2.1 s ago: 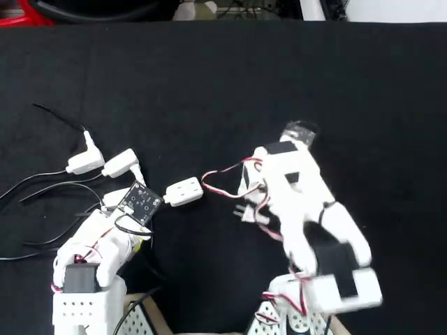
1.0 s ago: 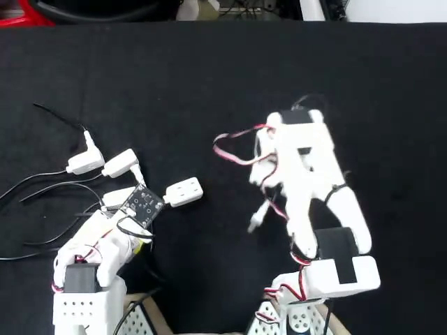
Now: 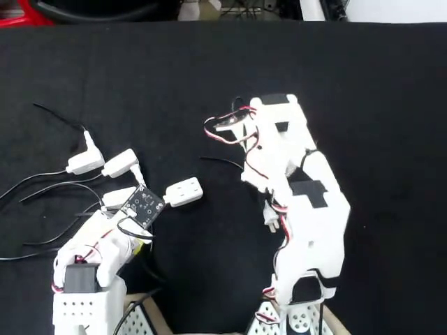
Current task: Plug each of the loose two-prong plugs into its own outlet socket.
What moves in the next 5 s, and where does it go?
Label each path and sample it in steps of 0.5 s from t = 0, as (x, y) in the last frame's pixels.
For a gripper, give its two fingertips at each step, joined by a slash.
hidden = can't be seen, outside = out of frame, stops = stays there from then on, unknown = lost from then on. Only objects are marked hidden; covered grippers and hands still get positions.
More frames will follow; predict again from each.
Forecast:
white two-prong plug with black cord: (270, 216) (270, 218) (270, 218) (270, 222) (269, 227) (267, 231) (267, 234) stops
right gripper: (262, 209)/(275, 202) (260, 212)/(273, 205) (260, 214)/(272, 207) (259, 226)/(273, 218) (259, 230)/(273, 222) (259, 234)/(272, 226) (259, 235)/(271, 227) (258, 233)/(271, 225) (258, 231)/(270, 223) (258, 234)/(271, 227) (258, 235)/(270, 228)

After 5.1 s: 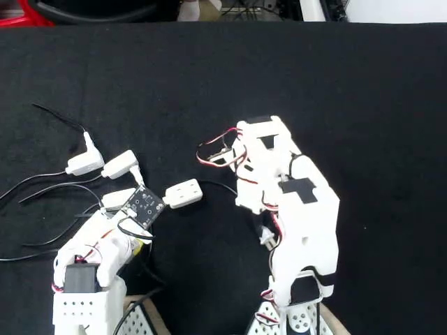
white two-prong plug with black cord: (265, 234) (269, 225) (207, 188) hidden (198, 191) (200, 180) (200, 166) (199, 174) (194, 177) (197, 186) (198, 191)
left gripper: (128, 219)/(140, 237) (128, 219)/(140, 237) (107, 191)/(137, 182) (91, 184)/(126, 170) (93, 209)/(110, 207) stops
right gripper: (258, 235)/(270, 228) (261, 225)/(274, 218) (201, 195)/(212, 188) (170, 211)/(181, 205) (192, 191)/(205, 191) (195, 179)/(207, 181) (194, 165)/(206, 165) (192, 173)/(205, 173) (188, 178)/(200, 176) (192, 186)/(204, 186) (193, 191)/(205, 190)

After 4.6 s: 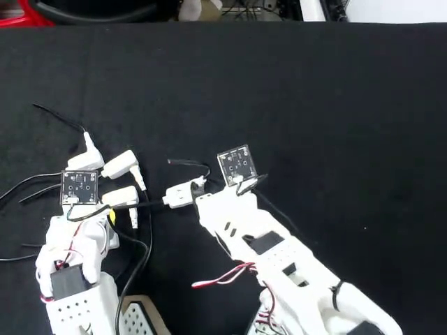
white two-prong plug with black cord: (198, 188) (198, 191) (199, 195) (193, 197) (192, 199) (193, 203) (194, 209) stops
white outlet socket with black cord: (183, 194) (182, 196) (182, 197) (178, 199) (177, 201) (177, 203) stops
left gripper: (95, 210)/(112, 209) (95, 210)/(112, 209) (95, 210)/(112, 209) (95, 210)/(112, 208) (97, 209)/(113, 208) (107, 211)/(120, 211) (120, 212)/(128, 214) stops
right gripper: (193, 188)/(205, 188) (193, 192)/(205, 190) (192, 196)/(204, 193) (183, 199)/(197, 192) (200, 206)/(215, 197) (236, 214)/(249, 209) (274, 222)/(286, 221) (297, 226)/(307, 228) stops

